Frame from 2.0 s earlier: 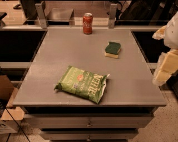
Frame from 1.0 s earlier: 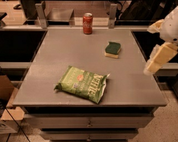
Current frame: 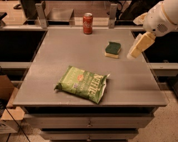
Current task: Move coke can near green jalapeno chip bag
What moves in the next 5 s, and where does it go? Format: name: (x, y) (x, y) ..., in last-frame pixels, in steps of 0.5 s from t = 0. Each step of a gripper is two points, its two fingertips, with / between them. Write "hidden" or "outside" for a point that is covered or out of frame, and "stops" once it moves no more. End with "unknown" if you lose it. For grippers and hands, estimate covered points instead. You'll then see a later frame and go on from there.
robot gripper: (130, 57)/(134, 21) (121, 52)/(131, 18) (110, 44)/(123, 16) (101, 37)/(116, 14) (97, 35)/(113, 15) (93, 33)/(109, 16) (86, 31)/(104, 17) (83, 31)/(100, 17) (81, 29)/(97, 17) (80, 28)/(95, 17) (78, 27)/(93, 17)

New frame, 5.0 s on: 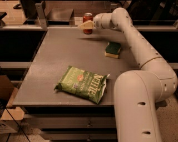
red coke can: (88, 24) (87, 23) (87, 23) (87, 22) (90, 19) (92, 17) (95, 17) (96, 27) (96, 38) (96, 49) (94, 56)
robot gripper: (78, 27)/(93, 17) (79, 25)/(90, 17) (81, 23)/(87, 18) (82, 21)/(86, 17) (84, 19)/(88, 14) (86, 17)/(91, 10) (89, 18)/(94, 11) (91, 29)/(95, 20) (91, 40)/(95, 31) (91, 52)/(94, 42) (89, 58)/(93, 48)

